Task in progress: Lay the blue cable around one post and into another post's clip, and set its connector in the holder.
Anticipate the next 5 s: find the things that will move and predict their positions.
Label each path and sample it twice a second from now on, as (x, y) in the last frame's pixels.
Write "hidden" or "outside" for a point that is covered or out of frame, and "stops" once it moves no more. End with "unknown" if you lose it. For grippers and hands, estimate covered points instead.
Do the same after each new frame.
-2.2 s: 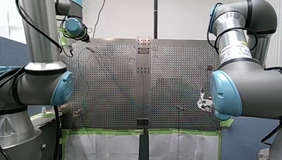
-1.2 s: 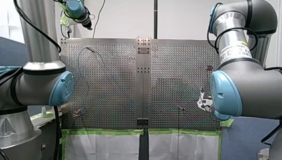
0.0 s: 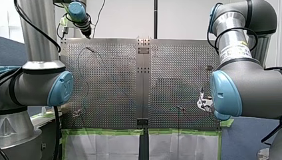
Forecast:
robot's left gripper: (89, 33) (88, 35) (88, 36) (88, 36) (88, 36) (87, 37) (84, 37) (84, 37) (84, 37) (84, 37) (88, 39)

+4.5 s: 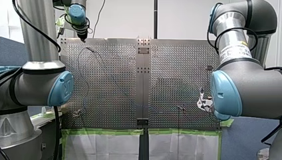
robot's left gripper: (84, 37) (88, 39) (99, 51) (106, 58) (115, 58) (126, 57) (140, 64) (150, 73) (167, 78) (177, 87) (187, 107)

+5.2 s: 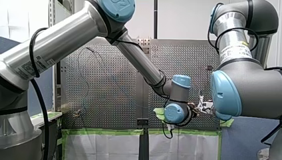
robot's left gripper: (195, 111) (183, 125) (171, 133) (173, 141) (174, 127) (176, 117) (169, 114) (167, 115) (169, 113) (172, 116) (174, 110)
robot's right gripper: (211, 104) (210, 105) (210, 105) (210, 105) (210, 105) (210, 105) (210, 105) (211, 104) (212, 105) (217, 104) (220, 105)

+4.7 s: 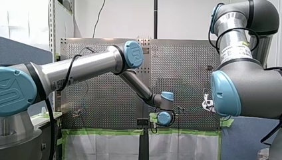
robot's left gripper: (173, 114) (174, 110) (173, 115) (171, 114) (169, 114) (166, 112) (166, 112) (165, 115) (164, 114) (163, 112) (163, 115)

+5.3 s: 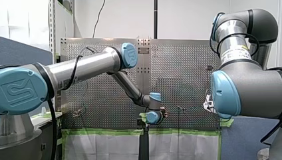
robot's left gripper: (164, 113) (165, 110) (167, 114) (173, 114) (172, 113) (170, 113) (170, 113) (169, 112) (169, 112) (166, 103) (172, 94)

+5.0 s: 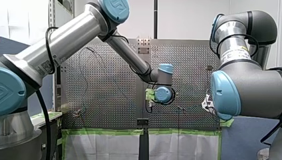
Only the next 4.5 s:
robot's left gripper: (172, 94) (162, 87) (148, 83) (133, 79) (123, 77) (116, 75) (105, 75) (100, 70) (98, 62) (85, 60)

